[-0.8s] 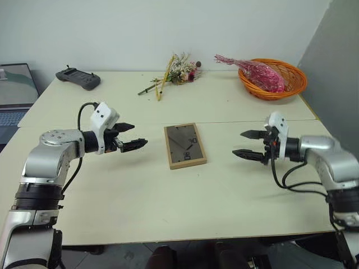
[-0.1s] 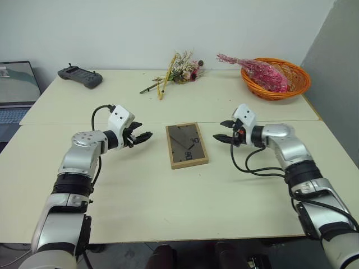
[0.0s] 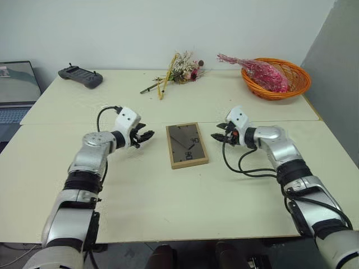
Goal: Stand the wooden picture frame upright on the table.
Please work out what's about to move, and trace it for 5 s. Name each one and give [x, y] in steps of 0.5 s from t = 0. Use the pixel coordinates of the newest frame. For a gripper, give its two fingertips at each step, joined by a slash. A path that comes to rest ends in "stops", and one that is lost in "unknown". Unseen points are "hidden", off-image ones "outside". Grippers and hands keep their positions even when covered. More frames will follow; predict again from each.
wooden picture frame: [186, 146] [181, 149] [182, 162] [184, 170] [184, 170] [181, 169] [179, 169] [181, 163] [187, 143] [190, 131] [192, 137]
left gripper: [146, 125]/[155, 132] [158, 139]/[160, 142] [162, 162]/[163, 163] [158, 175]/[159, 175] [159, 180]/[162, 177] [171, 183]/[175, 180] [176, 183]/[180, 180] [177, 179]/[181, 176] [182, 161]/[186, 157] [186, 149]/[189, 145] [185, 150]/[189, 147]
right gripper: [216, 126]/[210, 135] [203, 139]/[202, 143] [200, 154]/[200, 155] [210, 159]/[210, 160] [213, 161]/[213, 163] [203, 163]/[203, 164] [197, 163]/[197, 164] [206, 152]/[205, 155] [204, 124]/[197, 134] [195, 114]/[186, 127] [220, 113]/[212, 130]

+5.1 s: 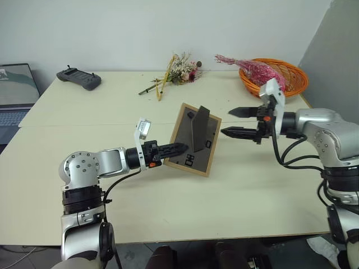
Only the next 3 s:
wooden picture frame: [193, 140] [192, 138] [195, 140] [195, 133] [191, 114] [187, 116] [188, 129]
left gripper: [185, 151]/[188, 147] [184, 146]/[187, 142] [187, 149]/[191, 145] [172, 137]/[173, 133] [156, 125]/[168, 129] [151, 129]/[171, 139] [154, 138]/[173, 150]
right gripper: [228, 113]/[220, 131] [218, 122]/[216, 146] [207, 119]/[208, 134] [209, 121]/[208, 134] [201, 121]/[198, 129] [194, 131]/[190, 136] [194, 141]/[189, 146]

